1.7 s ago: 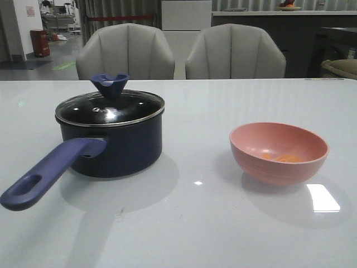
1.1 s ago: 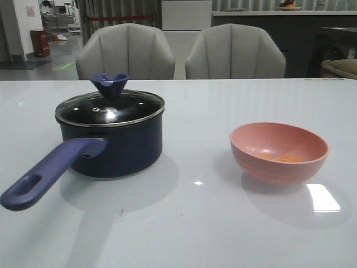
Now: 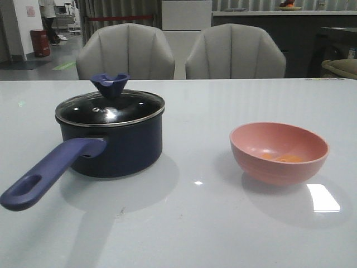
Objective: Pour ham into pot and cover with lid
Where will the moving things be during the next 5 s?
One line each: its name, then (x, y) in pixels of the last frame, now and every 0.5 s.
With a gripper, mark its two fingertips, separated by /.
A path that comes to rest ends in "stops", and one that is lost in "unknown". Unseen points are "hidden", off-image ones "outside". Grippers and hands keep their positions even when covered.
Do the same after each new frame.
glass lid with blue knob: (110, 104) (110, 104) (110, 104) (110, 104) (110, 104) (110, 104) (108, 97) (104, 79) (64, 65) (4, 95) (3, 152)
left gripper: outside outside outside outside (50, 50)/(109, 46) (78, 73)/(134, 73) (80, 78)/(133, 79) (79, 62)/(128, 62) (48, 50)/(80, 48) (0, 46)/(9, 42) outside

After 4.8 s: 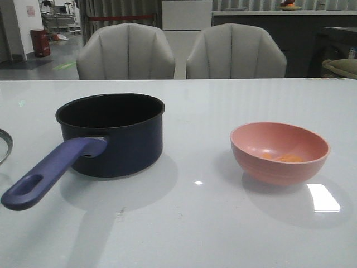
glass lid with blue knob: (2, 147) (4, 159) (6, 171) stops
pink bowl: (279, 153) (279, 153) (279, 153) (279, 153) (279, 153) (279, 153) (279, 153) (279, 153) (279, 153) (282, 143) (249, 106)
orange ham slices: (283, 160) (283, 160) (283, 160) (283, 160) (283, 160) (283, 160) (283, 160) (283, 160) (283, 160) hidden (268, 130)
right gripper: outside outside outside outside outside outside outside outside (312, 137)/(346, 140) (302, 146)/(321, 147) (277, 107)/(292, 109)

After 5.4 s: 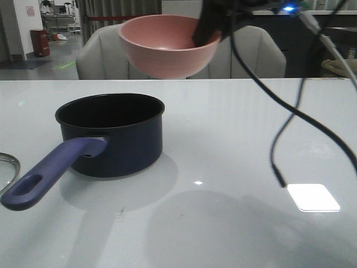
pink bowl: (170, 46) (137, 38) (107, 49) (99, 64) (95, 59) (97, 38) (193, 44) (248, 93) (281, 151) stops
orange ham slices: hidden (126, 57) (115, 78) (110, 104) hidden hidden hidden hidden hidden hidden hidden
right gripper: (197, 45)/(213, 46) (164, 35)/(177, 37) (125, 56)/(137, 61) (112, 88)/(124, 91) (107, 86)/(120, 89) (104, 30)/(116, 37) (214, 37)/(230, 40) (272, 89)/(290, 90) (302, 144)/(322, 144) (304, 92)/(332, 92) outside

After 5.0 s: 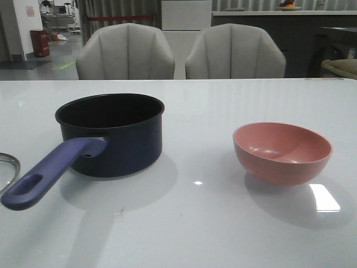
glass lid with blue knob: (6, 171) (6, 171) (6, 171) (6, 171) (6, 171) (6, 171) (5, 170) (5, 169) (8, 133) (53, 82) (102, 94)
left gripper: outside outside outside outside outside outside outside outside (0, 113)/(1, 112) (31, 68)/(66, 70) (80, 80)/(122, 83)

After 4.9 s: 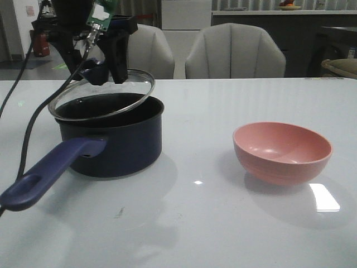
glass lid with blue knob: (101, 93) (104, 98) (107, 99) (109, 101) (105, 105) stops
left gripper: (79, 79)/(120, 82) (84, 83)/(126, 85) (86, 85)/(129, 88) (88, 87)/(131, 91) (87, 91)/(130, 94) (83, 88)/(129, 94) (82, 80)/(131, 84) outside outside outside outside

